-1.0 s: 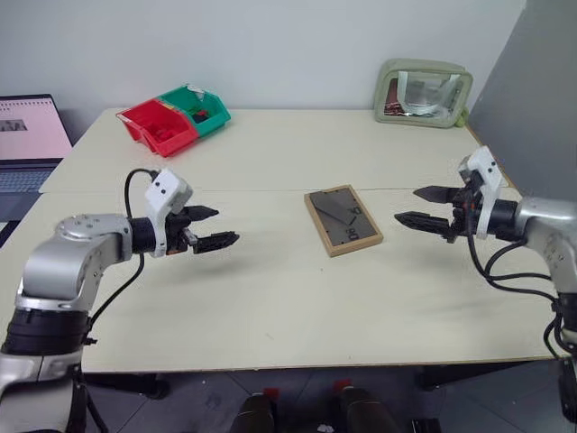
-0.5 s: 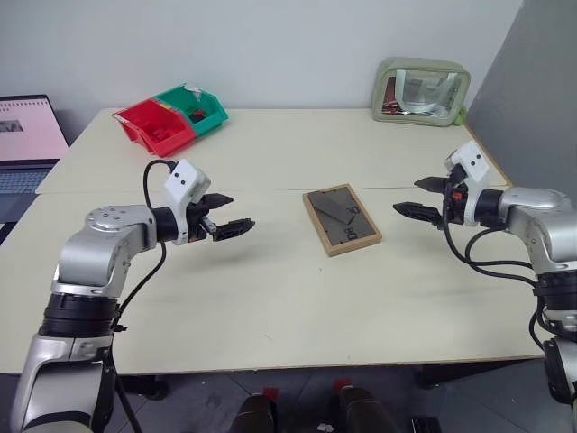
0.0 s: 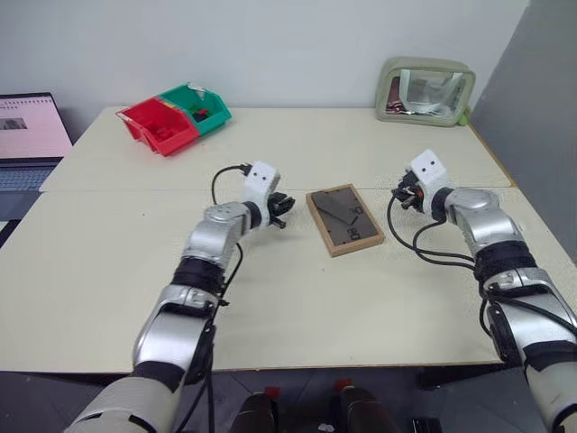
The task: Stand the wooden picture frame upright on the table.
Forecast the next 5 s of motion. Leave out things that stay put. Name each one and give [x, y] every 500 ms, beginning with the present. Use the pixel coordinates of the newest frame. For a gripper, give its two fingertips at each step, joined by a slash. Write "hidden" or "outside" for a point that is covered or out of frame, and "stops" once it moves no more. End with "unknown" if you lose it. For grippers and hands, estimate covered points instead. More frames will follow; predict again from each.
wooden picture frame: [343, 220] [329, 224] [304, 235] [317, 234] [319, 234] [317, 235] [306, 247] [294, 263] [291, 265] [283, 268] [273, 275]
left gripper: [296, 201]/[287, 197] [293, 215]/[286, 211] [275, 237]/[268, 235] [277, 235]/[270, 232] [289, 231]/[281, 228] [288, 235]/[280, 232] [277, 252]/[269, 250] [264, 274]/[257, 271] [263, 283]/[256, 280] [265, 288]/[259, 286] [276, 292]/[270, 291]
right gripper: [392, 192]/[400, 185] [354, 210]/[364, 205] [314, 229]/[325, 222] [339, 207]/[344, 201] [338, 219]/[343, 213] [350, 222]/[356, 217] [332, 236]/[337, 231] [321, 251]/[326, 246] [318, 252]/[323, 248] [312, 255]/[318, 251] [308, 256]/[315, 252]

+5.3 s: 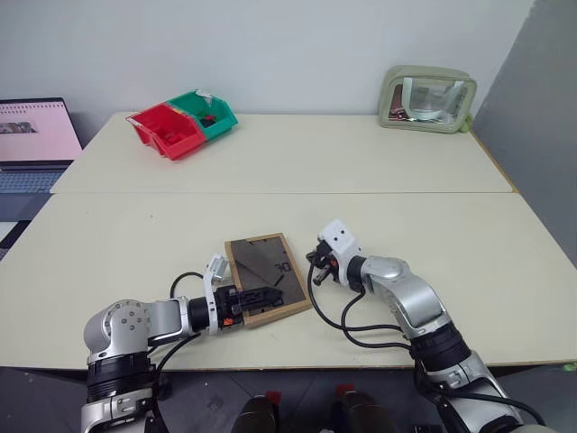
wooden picture frame: [267, 279] [259, 231] [269, 202] [274, 209] [279, 215] [290, 235] [296, 239] [296, 240] [294, 209] [265, 197] [268, 222]
left gripper: [283, 294]/[276, 294] [273, 254]/[267, 253] [279, 233]/[272, 230] [282, 240]/[275, 237] [286, 247]/[278, 244] [295, 266]/[286, 264] [302, 269]/[292, 268] [298, 254]/[287, 255] [259, 246]/[237, 243] [241, 260]/[206, 247] [243, 262]/[207, 248]
right gripper: [306, 257]/[313, 253] [307, 199]/[314, 191] [296, 187]/[305, 168] [317, 211]/[326, 184] [339, 235]/[346, 200] [350, 202]/[348, 220] [326, 197]/[328, 224] [320, 203]/[324, 222] [315, 212]/[320, 208] [279, 233]/[283, 222] [281, 260]/[285, 247]

